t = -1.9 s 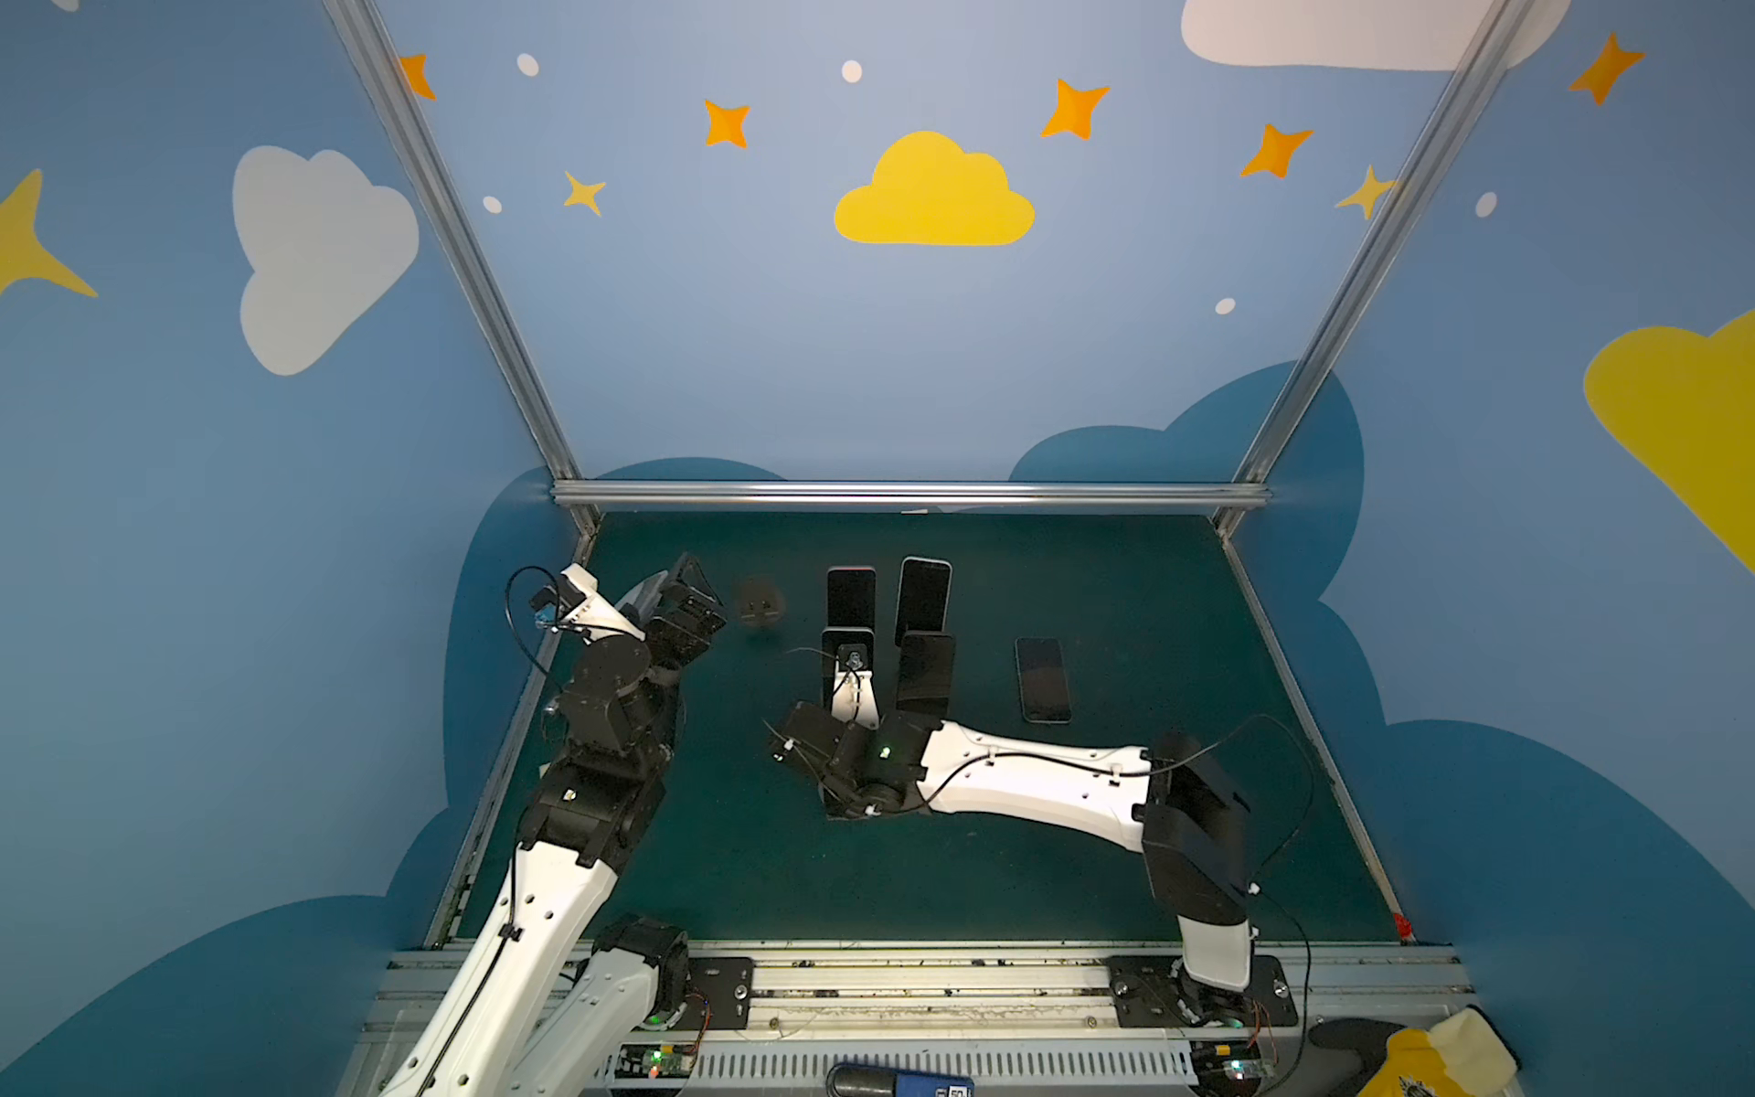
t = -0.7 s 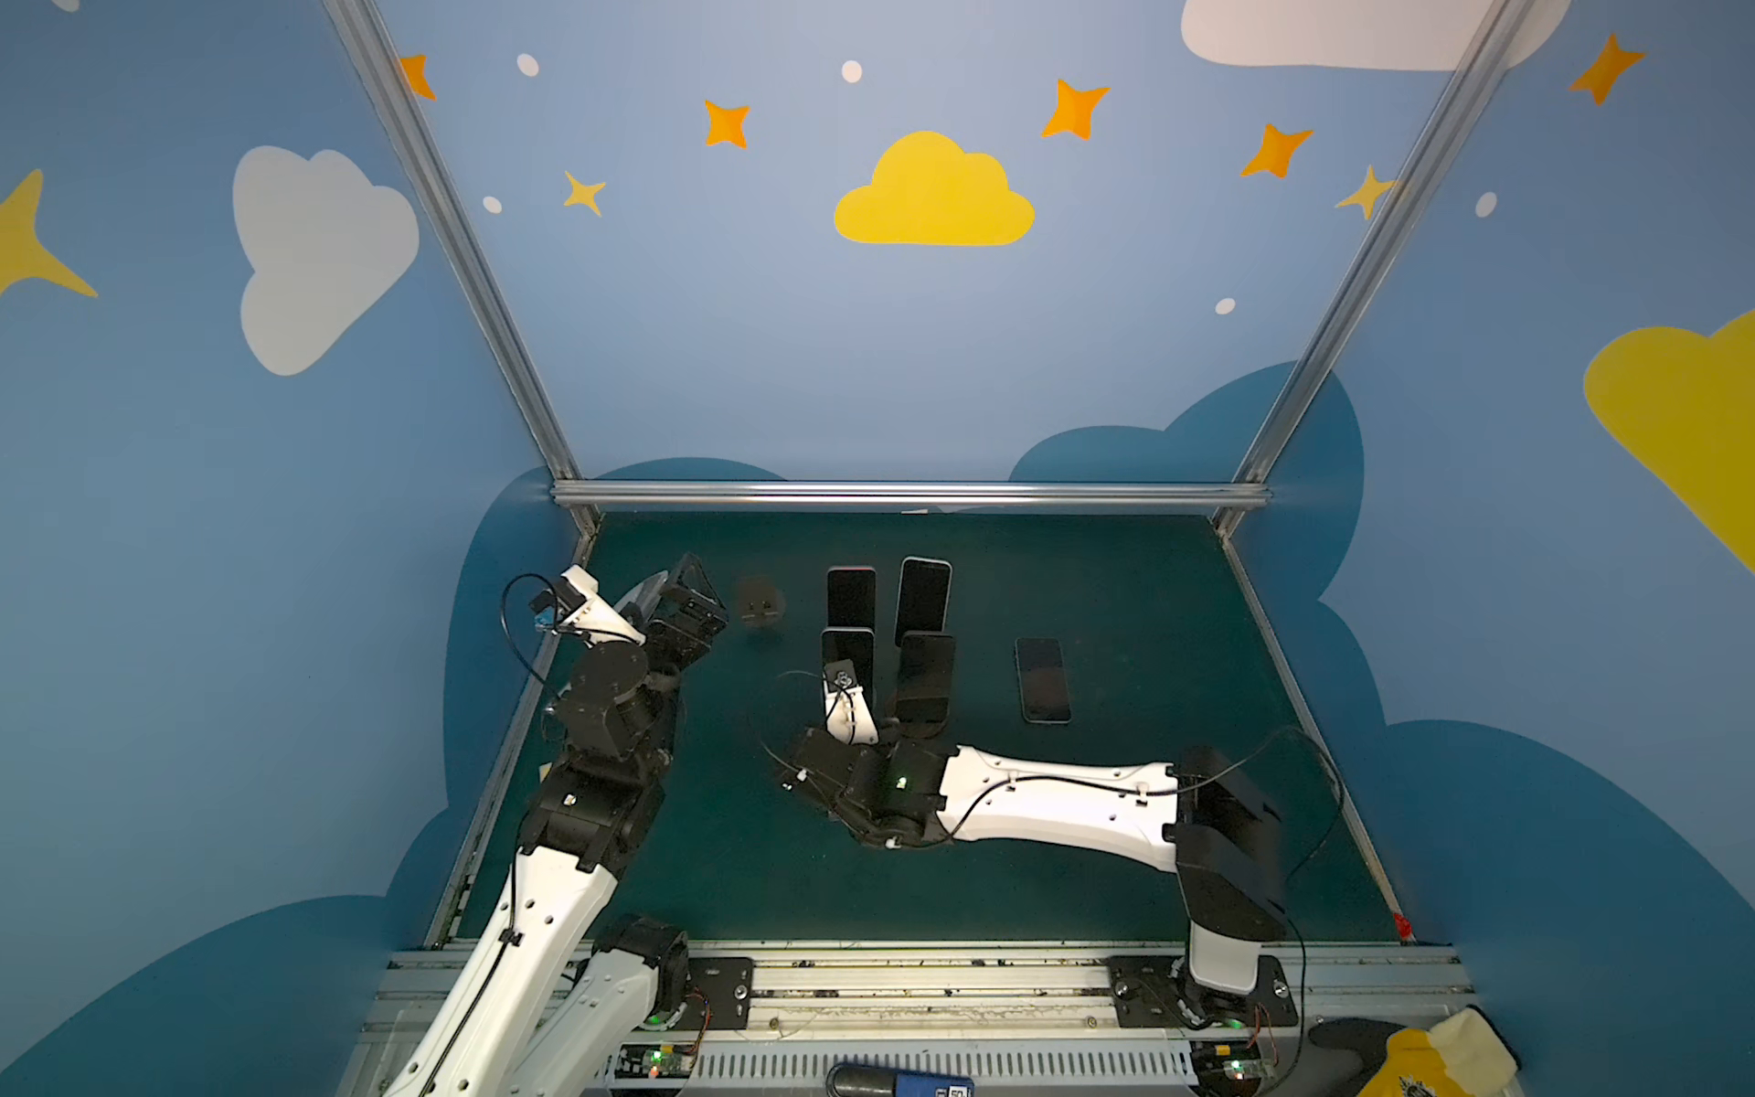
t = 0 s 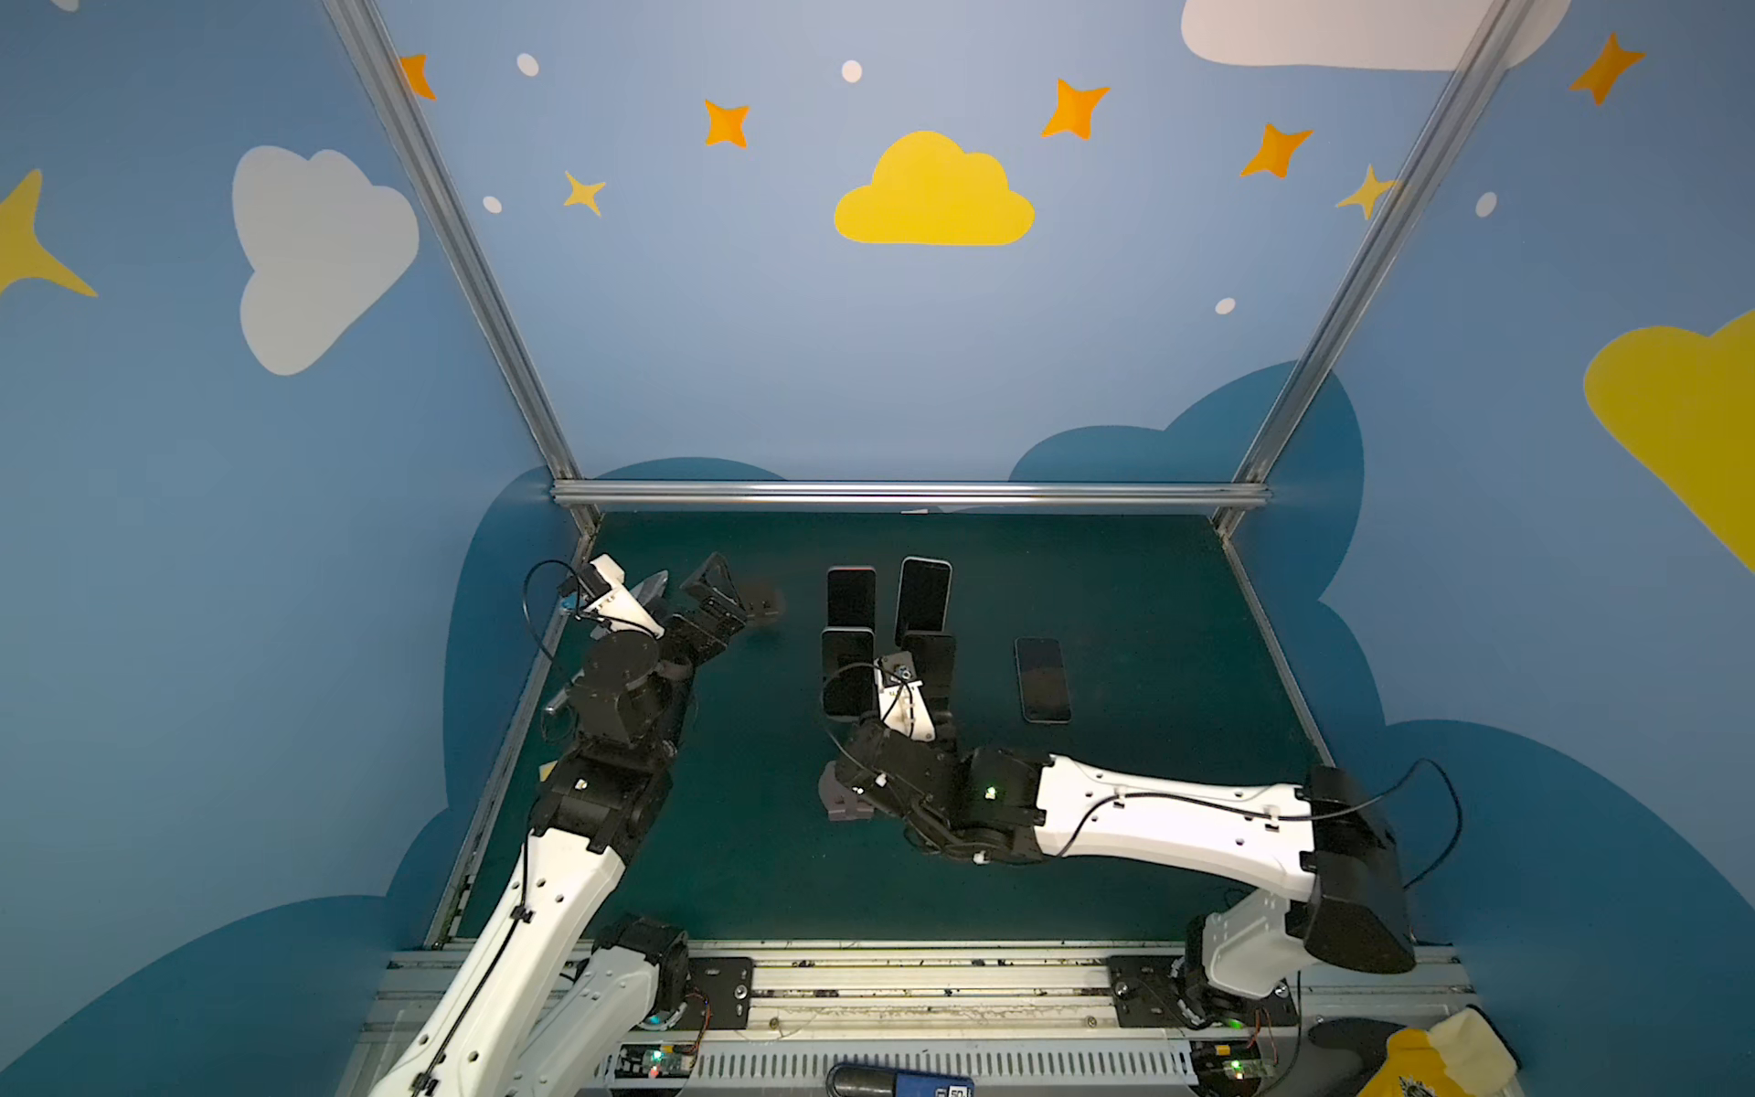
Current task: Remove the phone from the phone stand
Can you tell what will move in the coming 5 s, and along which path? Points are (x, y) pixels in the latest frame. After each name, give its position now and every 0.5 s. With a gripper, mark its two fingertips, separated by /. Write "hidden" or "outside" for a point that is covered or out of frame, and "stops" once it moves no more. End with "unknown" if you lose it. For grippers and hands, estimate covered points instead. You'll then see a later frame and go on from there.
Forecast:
dark blue phone: (877, 776) (935, 771) (1062, 731) (1107, 704) (1061, 690) (1014, 663) (997, 675) stops
left gripper: (716, 554)/(743, 601) (754, 565)/(779, 612) (789, 575)/(806, 623) stops
right gripper: (850, 773)/(905, 773) (908, 768)/(962, 768) (1037, 727)/(1088, 729) (1084, 695)/(1131, 698) (1039, 674)/(1086, 677) (992, 639)/(1040, 642) (975, 645)/(1022, 648) (966, 647)/(1015, 650) stops

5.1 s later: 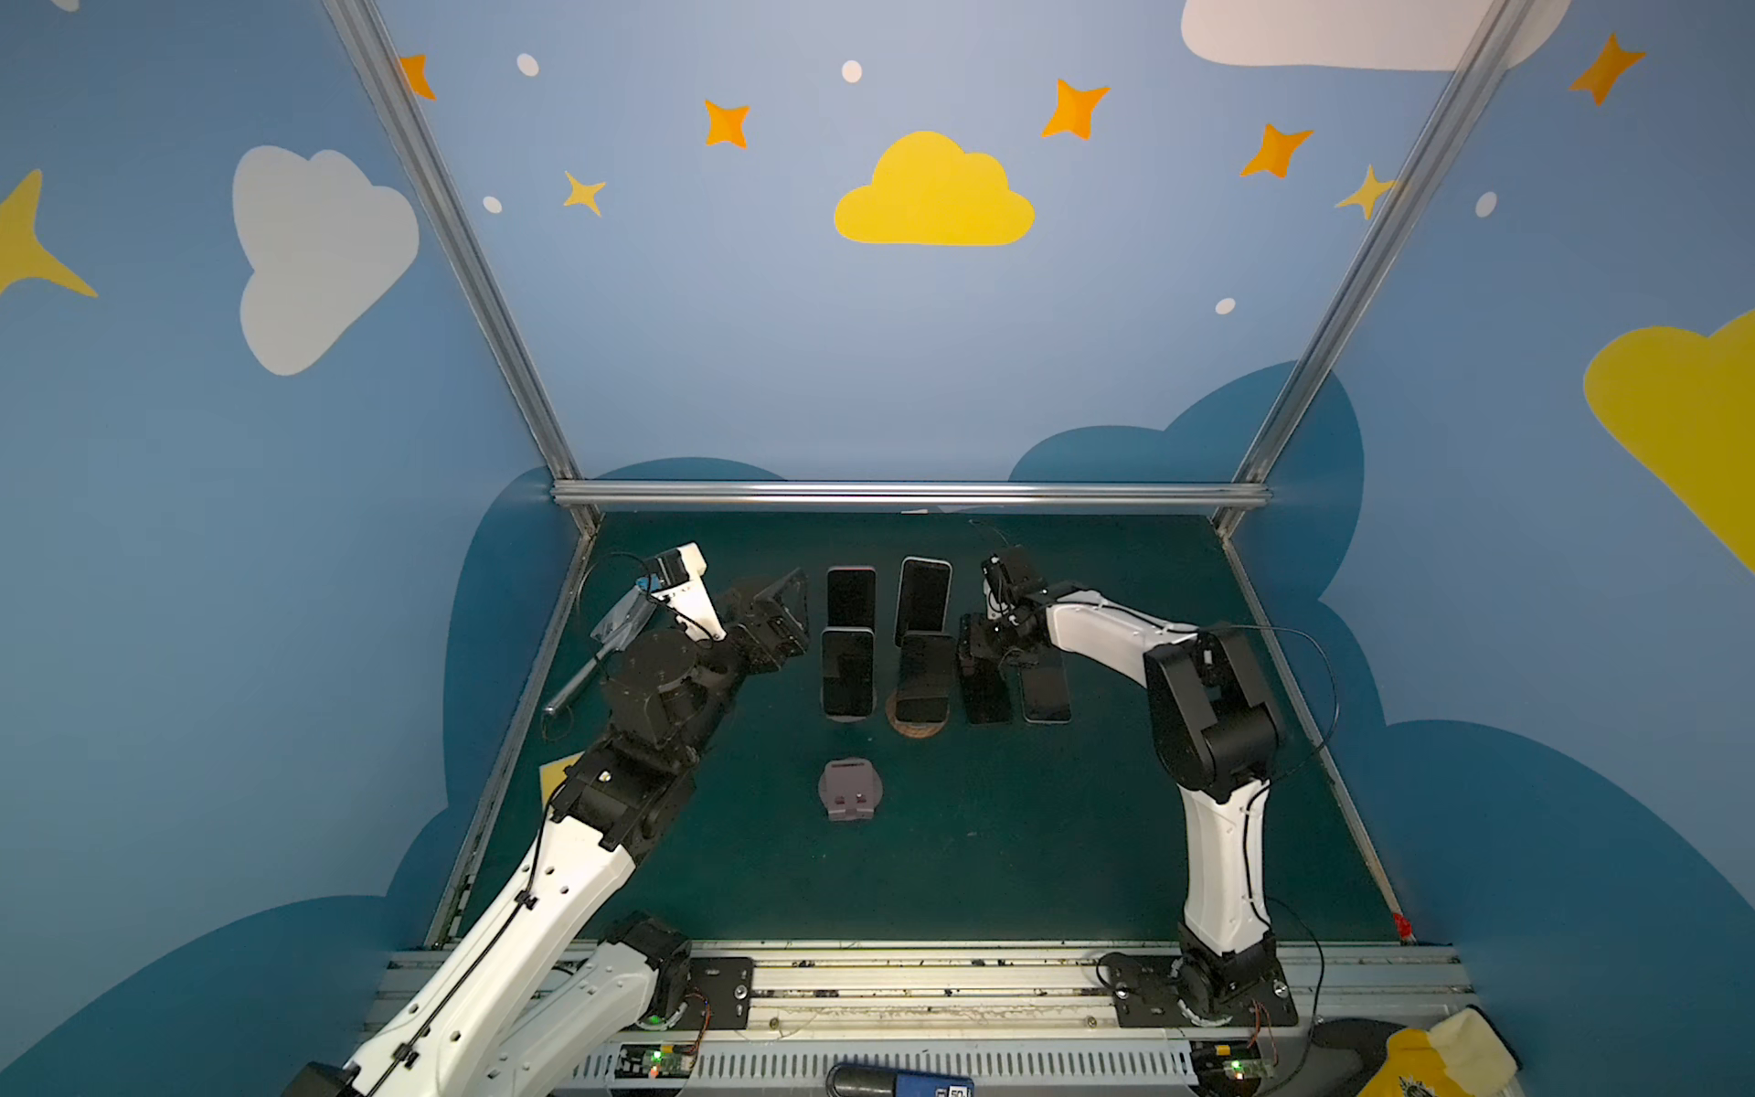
left gripper: (801, 568)/(812, 623) (801, 570)/(812, 623) (801, 570)/(812, 623) (801, 570)/(812, 623) (799, 571)/(811, 623) (795, 573)/(809, 625) (804, 688)/(817, 739) (857, 786)/(883, 828) (885, 781)/(914, 817) (866, 778)/(890, 809) (831, 753)/(854, 777)
right gripper: (957, 655)/(1020, 655) (957, 656)/(1023, 656) (957, 658)/(1023, 658) (957, 661)/(1023, 661) (961, 648)/(1025, 649) (973, 609)/(1033, 611) (1049, 697)/(1097, 706) (1063, 722)/(1111, 733) stops

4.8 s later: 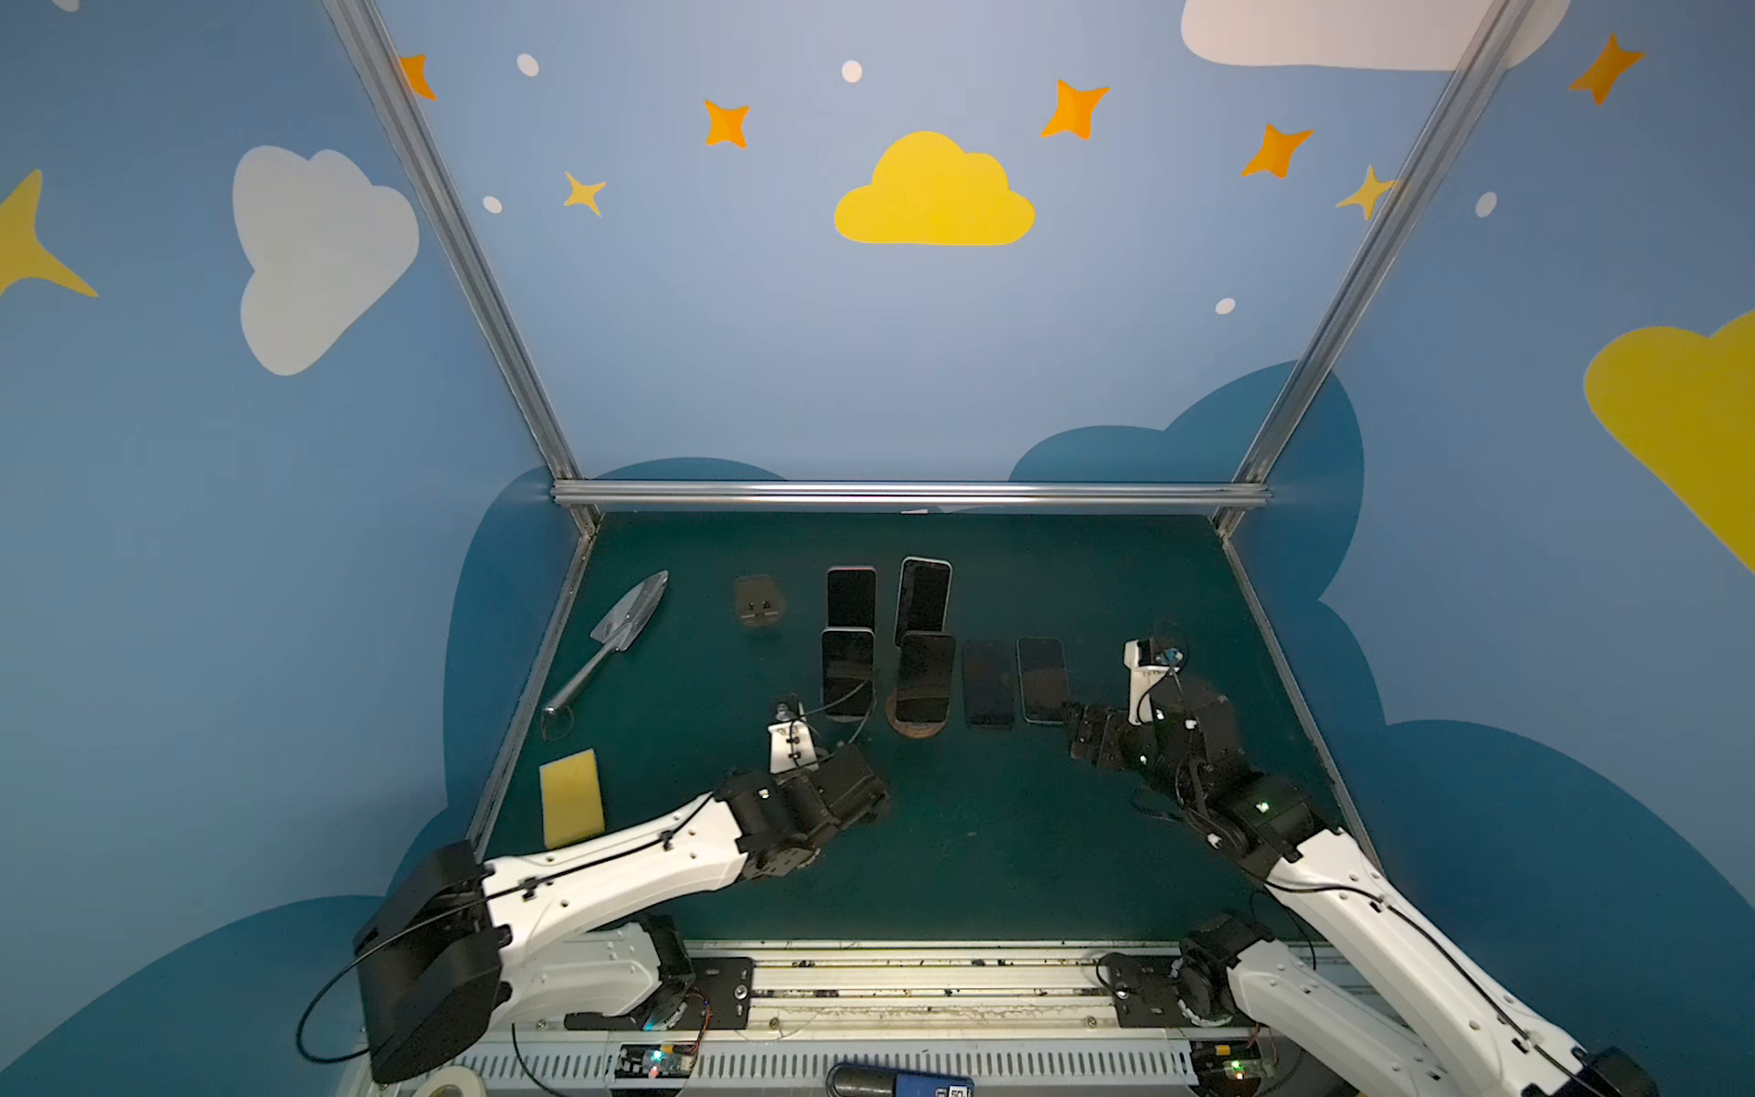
left gripper: (853, 776)/(875, 804) (786, 705)/(812, 723) (719, 635)/(749, 641) (699, 592)/(727, 595) (694, 603)/(721, 606) (686, 547)/(715, 575) (769, 546)/(783, 593) (807, 569)/(815, 621) (794, 578)/(808, 627) (773, 576)/(792, 623) (753, 573)/(776, 617)
right gripper: (1061, 727)/(1111, 738) (1059, 725)/(1108, 738) (1056, 724)/(1105, 738) (1058, 724)/(1108, 738) (1064, 727)/(1111, 738) (1056, 729)/(1105, 740) (1051, 727)/(1100, 738) (1037, 720)/(1089, 731) (1012, 690)/(1068, 697) (989, 683)/(1047, 688) (968, 683)/(1028, 688)

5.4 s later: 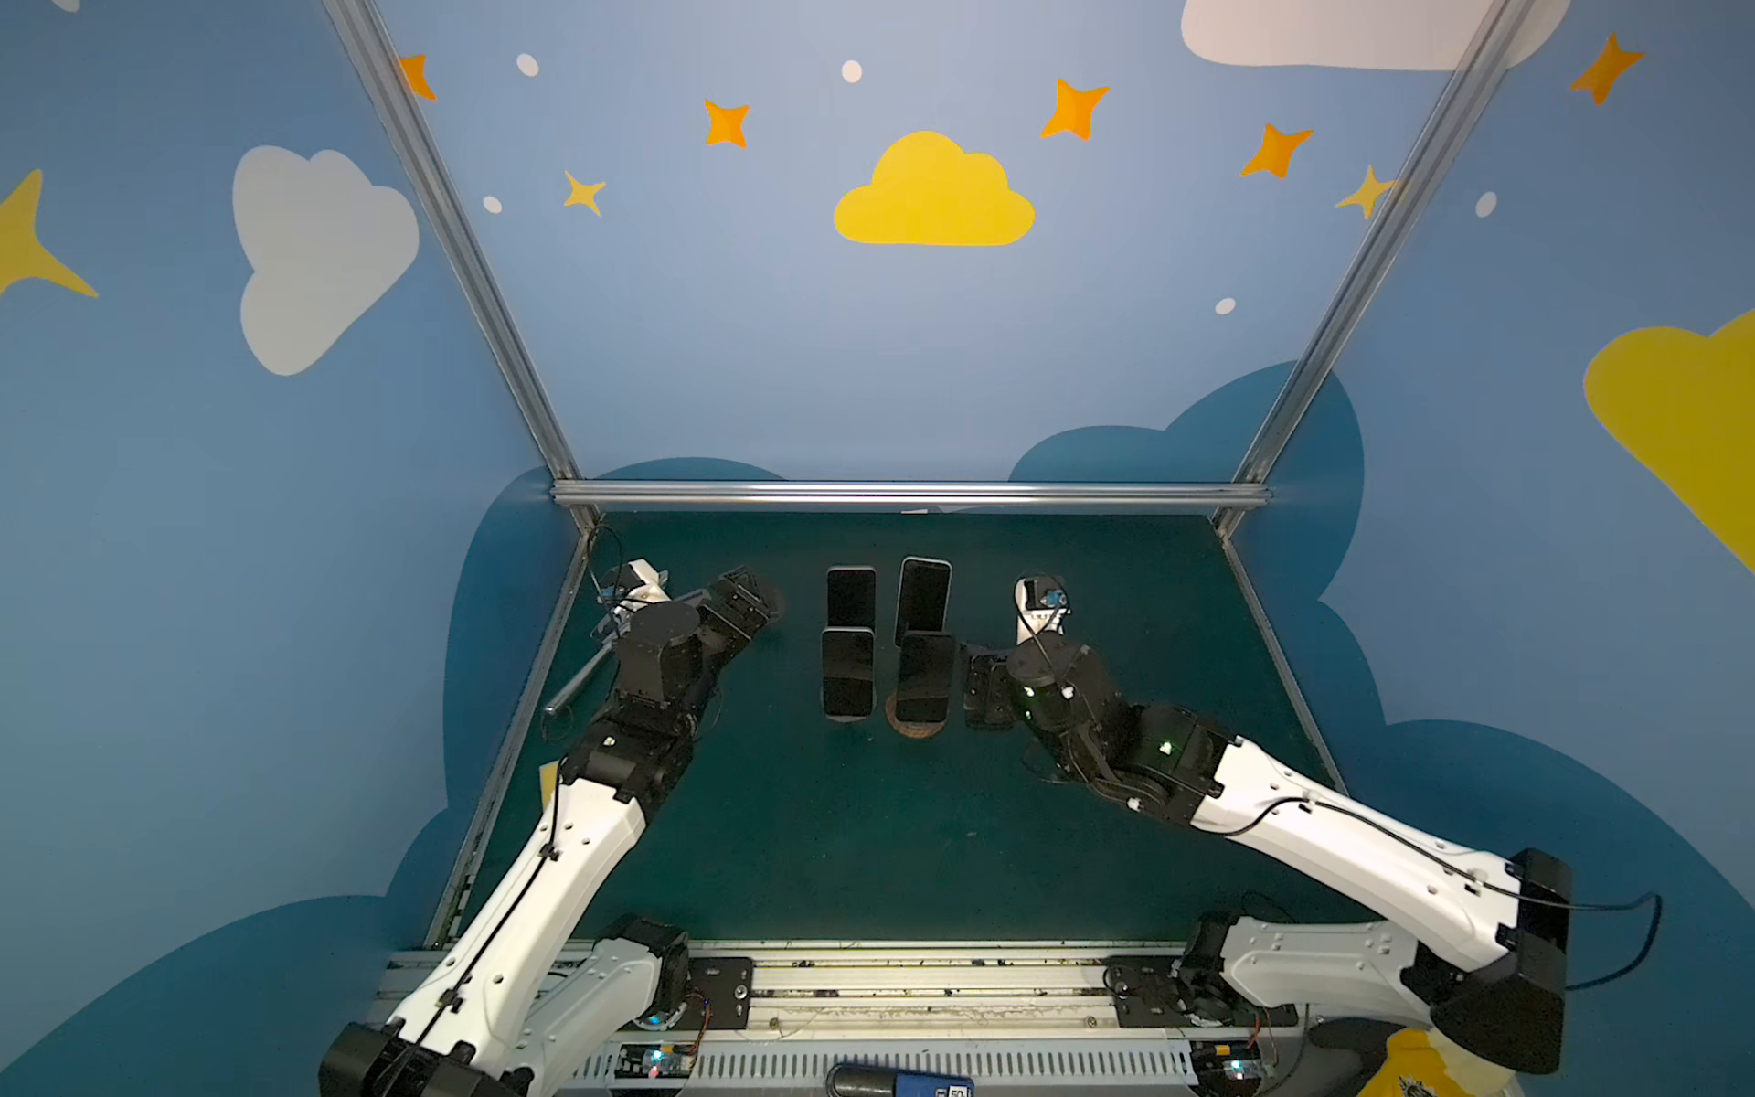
right gripper: (962, 683)/(1023, 688) (931, 676)/(995, 680) (896, 672)/(965, 675) (887, 672)/(959, 675) stops

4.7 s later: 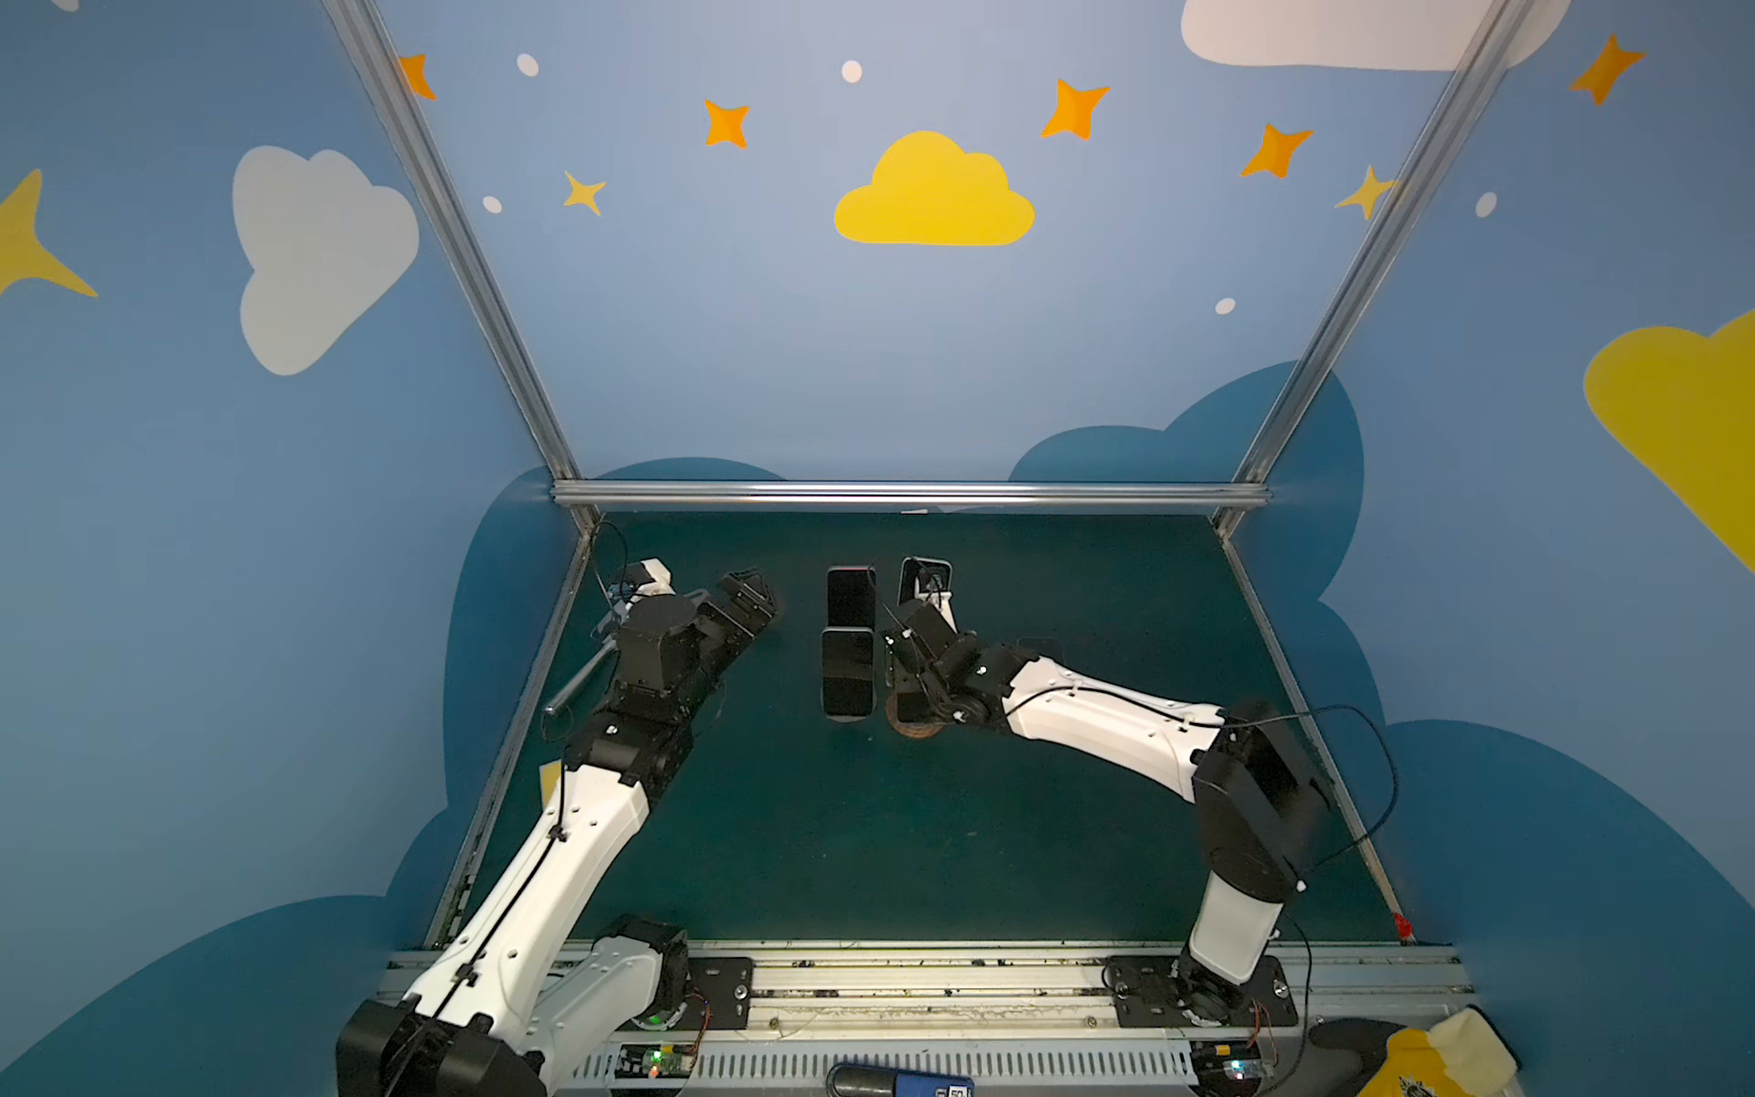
black phone: (921, 675) (925, 677) (936, 675) (965, 675) (1078, 669) (1133, 677) (1135, 677) (1116, 672) stops
left gripper: (754, 573)/(779, 612) (756, 570)/(780, 609) (766, 571)/(787, 612) (784, 573)/(798, 617) stops
right gripper: (891, 672)/(949, 672) (896, 674)/(953, 674) (908, 671)/(962, 672) (938, 669)/(990, 672) (1053, 664)/(1102, 666) (1111, 669)/(1157, 672) (1113, 661)/(1160, 664) (1097, 647)/(1144, 650) (1089, 639)/(1138, 642) stops

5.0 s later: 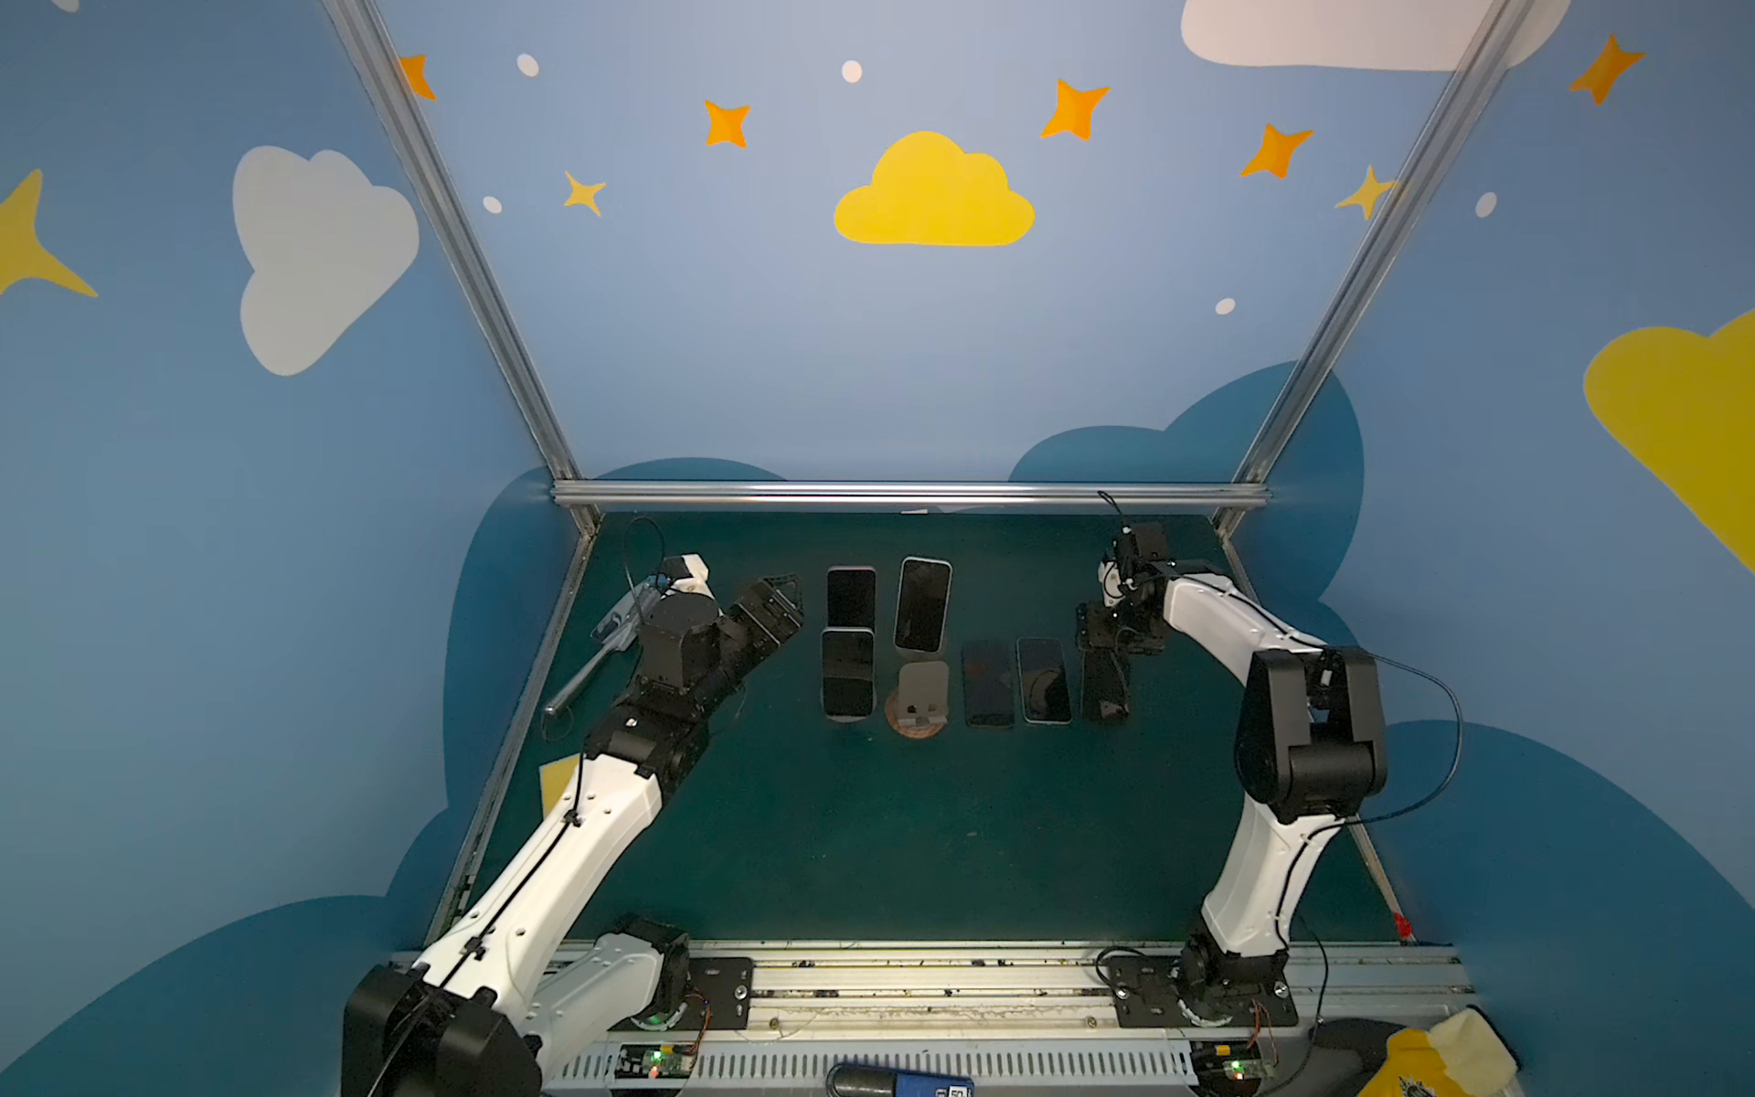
right gripper: (1078, 642)/(1130, 644) (1076, 642)/(1128, 644) (1073, 649)/(1129, 650) (1072, 655)/(1133, 655) (1070, 653)/(1137, 653) (1068, 653)/(1142, 653) (1067, 650)/(1146, 650) (1067, 640)/(1146, 643) (1093, 594)/(1165, 604) (1030, 670)/(1092, 676) (947, 683)/(1007, 688)

